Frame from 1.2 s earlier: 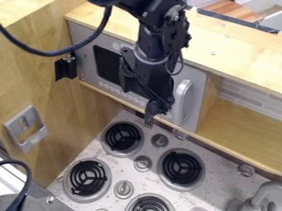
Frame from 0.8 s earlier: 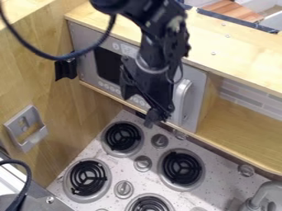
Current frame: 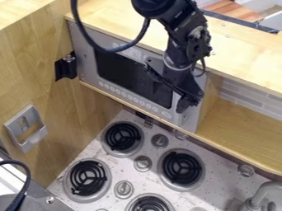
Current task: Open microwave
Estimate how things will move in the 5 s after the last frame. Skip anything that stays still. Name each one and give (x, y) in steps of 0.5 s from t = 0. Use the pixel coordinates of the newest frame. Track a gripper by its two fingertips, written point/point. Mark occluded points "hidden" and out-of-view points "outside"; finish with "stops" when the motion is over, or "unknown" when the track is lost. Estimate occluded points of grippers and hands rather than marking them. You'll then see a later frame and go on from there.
gray microwave door: (135, 77) (135, 77) (135, 77) (135, 77) (129, 84) (123, 89) (121, 91) (121, 91) (122, 90) stops
black robot gripper: (155, 93)/(179, 112) (162, 91)/(186, 106) (167, 93)/(186, 104) (172, 95)/(186, 102) (156, 108)/(169, 115) (135, 114)/(155, 126) (123, 113)/(149, 128) (121, 105)/(148, 120) (132, 80)/(162, 96) (154, 73)/(184, 90) (167, 82)/(196, 100)

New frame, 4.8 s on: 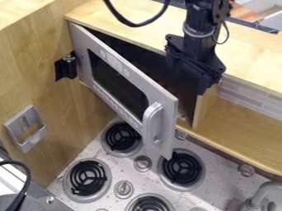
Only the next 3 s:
gray microwave door: (123, 89) (120, 91) (102, 100) (80, 107) (61, 109) (59, 109) (64, 108)
black robot gripper: (170, 78)/(200, 94) (158, 90)/(186, 107) (123, 103)/(151, 118) (92, 107)/(122, 118) (71, 104)/(101, 114) (69, 104)/(100, 113) (77, 105)/(108, 115)

